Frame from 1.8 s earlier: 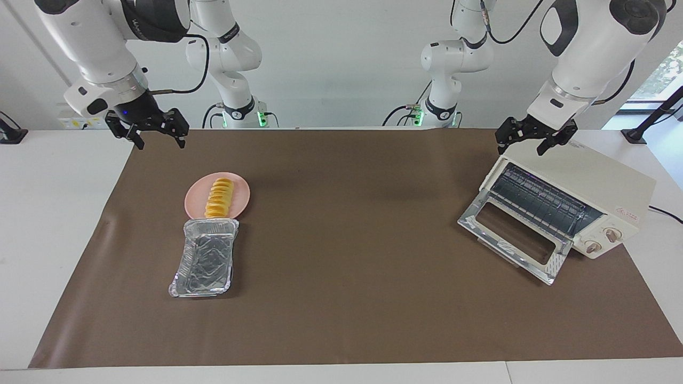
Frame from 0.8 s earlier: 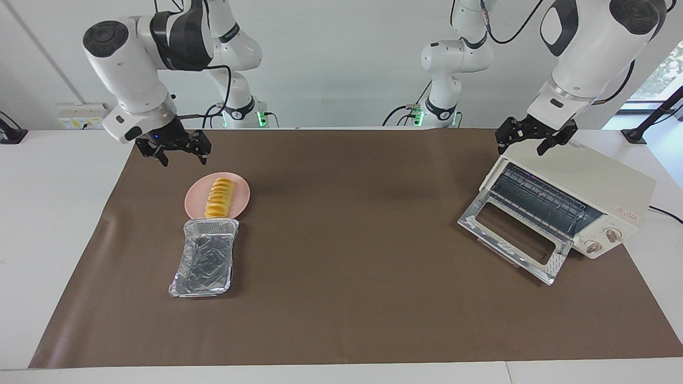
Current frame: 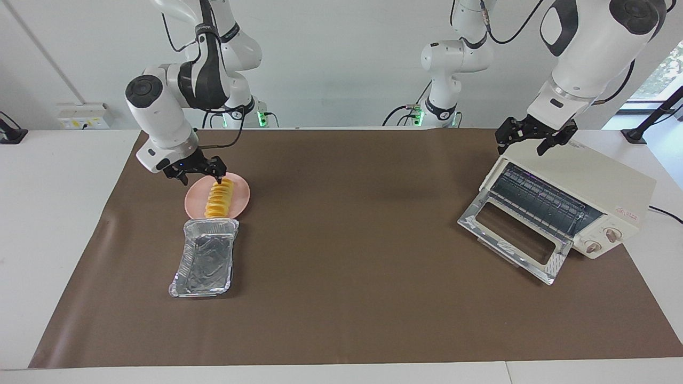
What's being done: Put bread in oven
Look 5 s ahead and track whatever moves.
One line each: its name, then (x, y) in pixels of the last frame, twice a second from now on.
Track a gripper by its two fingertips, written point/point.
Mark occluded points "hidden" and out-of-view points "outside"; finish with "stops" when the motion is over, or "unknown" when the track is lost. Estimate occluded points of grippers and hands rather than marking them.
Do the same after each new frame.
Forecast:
yellow bread loaf: (220, 198) (220, 198) (220, 198) (220, 198) (219, 198) (218, 199) (192, 216) (190, 239) (197, 250) (204, 255) (211, 260)
robot's right gripper: (188, 184)/(219, 183) (195, 194)/(224, 193) (205, 198)/(224, 197) (205, 197)/(233, 196) (213, 199)/(225, 199) (213, 182)/(217, 182) (190, 192)/(194, 192) (188, 239)/(194, 239) (194, 245)/(201, 245) (196, 252)/(208, 252) (186, 247)/(219, 246)

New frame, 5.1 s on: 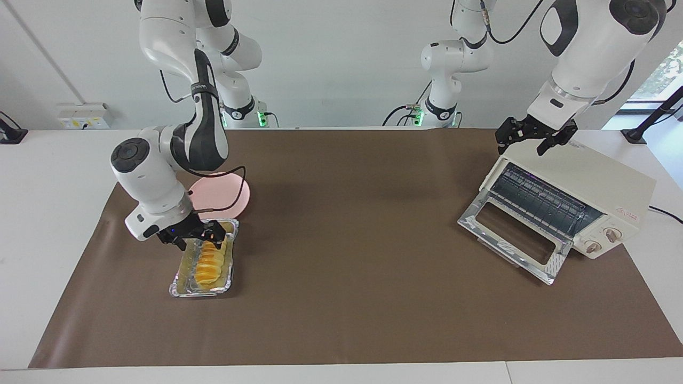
yellow bread loaf: (211, 259) (211, 259) (211, 259) (212, 261) (233, 262) (304, 249) (348, 244) (355, 249) (360, 253) stops
aluminium foil tray: (206, 257) (206, 257) (206, 257) (207, 259) (229, 261) (304, 249) (351, 244) (357, 248) stops
robot's right gripper: (184, 248)/(217, 246) (160, 252)/(192, 251) (171, 255)/(197, 254) (184, 255)/(187, 255) (199, 262)/(200, 262) (270, 252)/(271, 252) (330, 246)/(330, 246) (338, 248)/(339, 248) (323, 246)/(341, 245) (268, 234)/(302, 231) (172, 185)/(211, 181)

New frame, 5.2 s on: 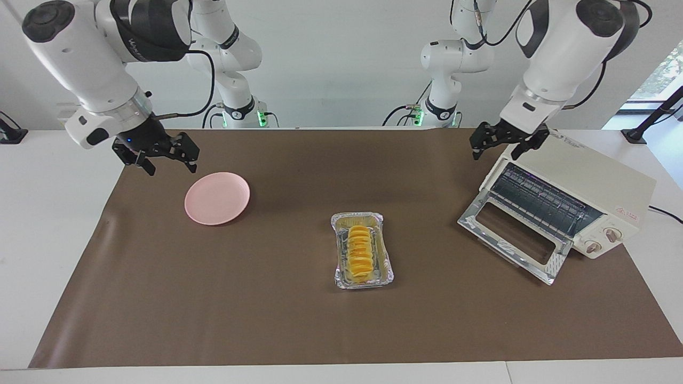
yellow bread loaf: (360, 253) (360, 253) (360, 253) (360, 253) (360, 253) (358, 253) (370, 254) (410, 252) (468, 245) (505, 243) (526, 239)
aluminium foil tray: (362, 251) (362, 251) (362, 251) (362, 251) (362, 251) (360, 251) (373, 252) (413, 249) (469, 243) (506, 240) (527, 236)
robot's left gripper: (481, 157)/(517, 156) (380, 213)/(413, 208) (327, 237)/(359, 231) (319, 244)/(349, 239) (321, 248)/(346, 243) (327, 248)/(338, 245) (337, 247)/(338, 247) (381, 254)/(381, 253) (443, 254)/(444, 253) (482, 254)/(482, 253) (503, 246)/(503, 246)
robot's right gripper: (155, 172)/(193, 170) (136, 170)/(175, 171) (135, 173)/(174, 174) (131, 173)/(171, 174) (132, 173)/(172, 173) (133, 172)/(172, 173) (128, 164)/(169, 164) stops

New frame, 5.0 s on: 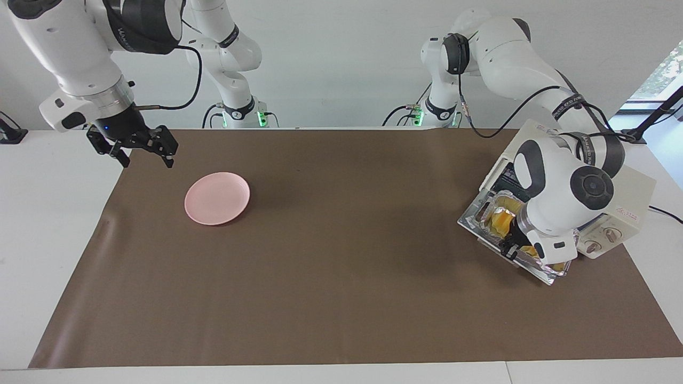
yellow bread loaf: (527, 239) (536, 230) (540, 222) (540, 219) (541, 217) (544, 209) stops
aluminium foil tray: (527, 236) (536, 227) (541, 219) (542, 216) (542, 213) (544, 207) stops
robot's left gripper: (504, 246)/(504, 245) (513, 233)/(513, 232) (518, 227)/(518, 227) (519, 221)/(519, 220) (519, 218)/(520, 218) (522, 213)/(522, 212) (525, 211)/(525, 211) (525, 211)/(525, 211) (521, 217)/(530, 206) (524, 224)/(540, 202) (522, 225)/(540, 204)

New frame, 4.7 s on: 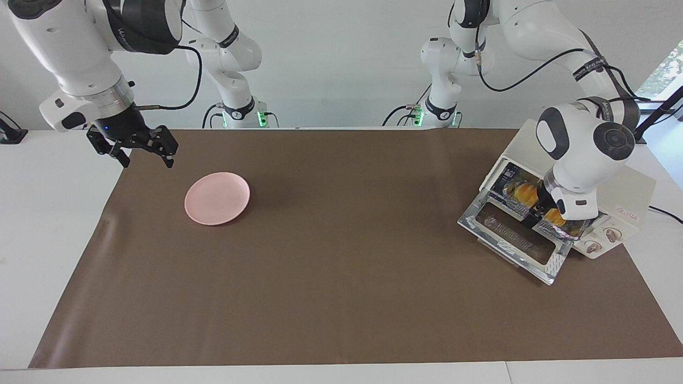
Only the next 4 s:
robot's left gripper: (526, 224)/(543, 202) (521, 225)/(541, 204) (521, 203)/(546, 185) (519, 161)/(548, 149) (516, 147)/(546, 137) (521, 141)/(554, 136) (516, 145)/(551, 144) stops

